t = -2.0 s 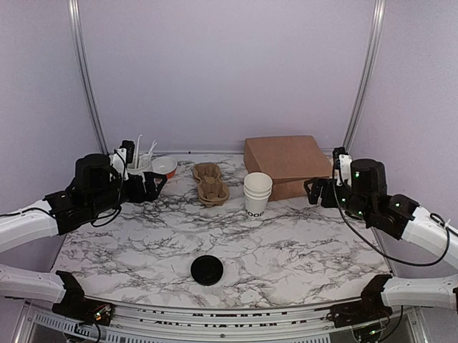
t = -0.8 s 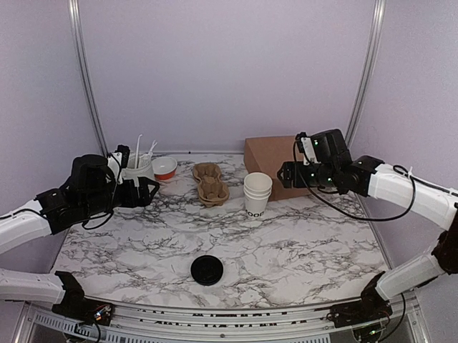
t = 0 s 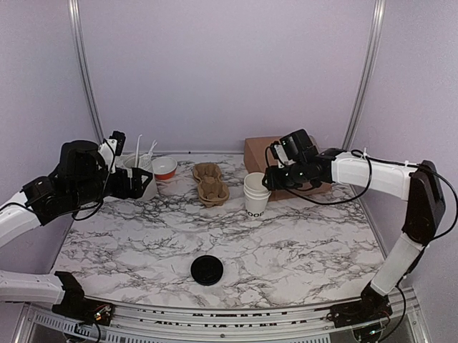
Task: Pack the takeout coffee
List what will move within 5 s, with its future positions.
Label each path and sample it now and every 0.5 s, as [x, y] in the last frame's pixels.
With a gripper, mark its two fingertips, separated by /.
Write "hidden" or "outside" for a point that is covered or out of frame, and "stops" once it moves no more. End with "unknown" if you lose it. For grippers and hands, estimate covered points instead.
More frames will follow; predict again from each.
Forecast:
white paper cup: [258, 191] [258, 191] [255, 190] [255, 183] [258, 172] [263, 178] [260, 212] [255, 226] [253, 233] stops
robot's left gripper: [125, 173]/[151, 176] [117, 170]/[143, 173] [114, 169]/[141, 173] [115, 170]/[142, 174] [122, 173]/[148, 179] [136, 177]/[160, 179] [158, 210]/[183, 213] [169, 235]/[193, 240] [177, 249]/[197, 255] [184, 255]/[198, 260] [191, 259]/[203, 263]
robot's right gripper: [264, 182]/[277, 182] [265, 181]/[273, 181] [268, 179]/[268, 179] [267, 174]/[268, 174] [272, 160]/[272, 160] [280, 154]/[281, 154] [273, 204]/[274, 204] [266, 216]/[266, 216] [264, 220]/[266, 219] [264, 216]/[273, 214] [266, 212]/[276, 210]

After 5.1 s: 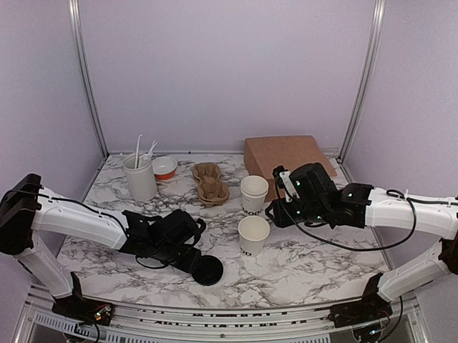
black plastic lid: [207, 269] [207, 269] [207, 269] [204, 265] [203, 261] [204, 262] [204, 262] [202, 259] [199, 250] [194, 239] [190, 227]
black plastic lid: [207, 271] [207, 271] [207, 271] [204, 266] [203, 263] [204, 263] [204, 263] [202, 260] [199, 252] [194, 240] [190, 228]
robot's left gripper: [193, 261]/[202, 265] [194, 258]/[199, 261] [193, 262]/[199, 265] [192, 255]/[194, 256] [190, 253]/[194, 255] [189, 254]/[195, 256] [189, 255]/[194, 258] [190, 255]/[191, 256] [181, 240]/[183, 240] [176, 229]/[178, 229] [177, 223]/[179, 223]
robot's right gripper: [266, 212]/[276, 210] [267, 211]/[277, 209] [267, 210]/[277, 208] [267, 210]/[277, 207] [268, 209]/[278, 206] [268, 208]/[278, 206] [268, 208]/[279, 206] [267, 208]/[279, 205] [268, 207]/[280, 204] [260, 202]/[274, 199] [205, 199]/[218, 196]

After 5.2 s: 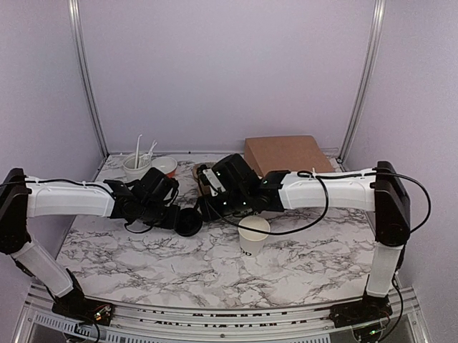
black plastic lid: [188, 222] [187, 215] [186, 213] [186, 213] [186, 213] [187, 213] [201, 200] [218, 186] hidden hidden hidden
robot's left gripper: [175, 220]/[177, 220] [173, 213]/[175, 213] [173, 213]/[174, 213] [172, 213]/[173, 213] [172, 213]/[174, 213] [165, 210]/[176, 211] [170, 200]/[181, 198] [193, 184]/[198, 173] [213, 179]/[215, 163] [220, 172]/[221, 156] [223, 172]/[224, 156]
robot's right gripper: [194, 212]/[206, 209] [190, 208]/[201, 206] [189, 214]/[199, 212] [193, 208]/[196, 207] [194, 207]/[195, 207] [195, 205]/[196, 205] [209, 193]/[211, 193] [238, 175]/[239, 175] [245, 173]/[247, 172] [240, 177]/[242, 176] [238, 179]/[239, 178]

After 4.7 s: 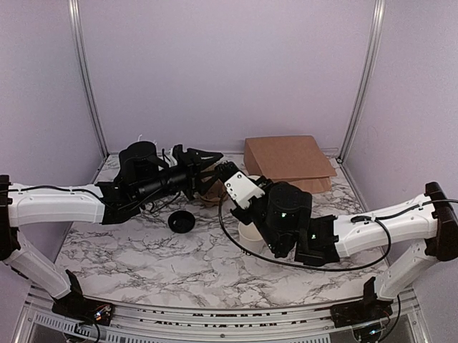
black plastic lid: hidden hidden [234, 176] [233, 174] [239, 174] [247, 184] [253, 191] [257, 193] [258, 191] stops
robot's left gripper: [221, 172]/[222, 156] [224, 171]/[224, 157] [225, 165]/[225, 161] [226, 162]/[226, 159] [235, 168]/[235, 166] [243, 177]/[243, 175] [250, 187]/[249, 186] [252, 189]/[252, 188] [255, 186]/[254, 186] stops
robot's right gripper: [239, 178]/[240, 176] [237, 178]/[238, 177] [235, 179]/[237, 178] [229, 189]/[251, 172] [244, 184]/[269, 166] [258, 195]/[276, 174] [255, 217]/[271, 184] [256, 212]/[274, 181] [253, 206]/[269, 177] [253, 206]/[270, 177] [257, 203]/[270, 175]

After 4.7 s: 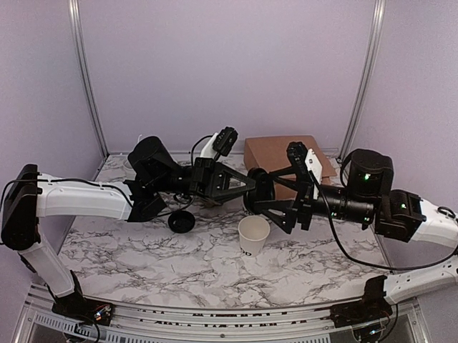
black plastic lid: [259, 191] [260, 190] [261, 189] [264, 187] [263, 192] [261, 201] [259, 209] [256, 215] [255, 218] [253, 222] [253, 223]
robot's left gripper: [256, 187]/[255, 187] [257, 186]/[257, 185] [260, 186]/[260, 186] [261, 187]/[259, 184] [251, 182]/[249, 174] [223, 187]/[228, 181] [214, 196]/[221, 192] [213, 199]/[220, 195] stops
robot's right gripper: [256, 204]/[270, 175] [257, 202]/[271, 174] [257, 202]/[270, 173] [258, 200]/[270, 175] [256, 202]/[271, 182] [255, 214]/[272, 197] [255, 219]/[272, 204] [251, 225]/[268, 211] [248, 227]/[265, 212] stops

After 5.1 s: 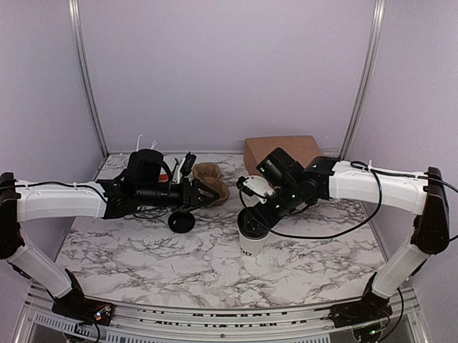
robot's left gripper: [211, 201]/[218, 197] [211, 201]/[218, 197] [211, 202]/[219, 198] [212, 203]/[219, 199] [212, 204]/[220, 200] [213, 205]/[221, 201] [213, 206]/[221, 202] [221, 215]/[230, 212] [229, 219]/[239, 217] [231, 220]/[242, 218] [234, 218]/[246, 218]
robot's right gripper: [246, 229]/[264, 213] [247, 229]/[266, 214] [247, 229]/[266, 214] [247, 230]/[266, 214] [247, 230]/[266, 215] [247, 232]/[266, 216] [247, 231]/[266, 216] [248, 230]/[269, 213] [272, 217]/[287, 214] [270, 216]/[282, 217] [270, 219]/[281, 220]

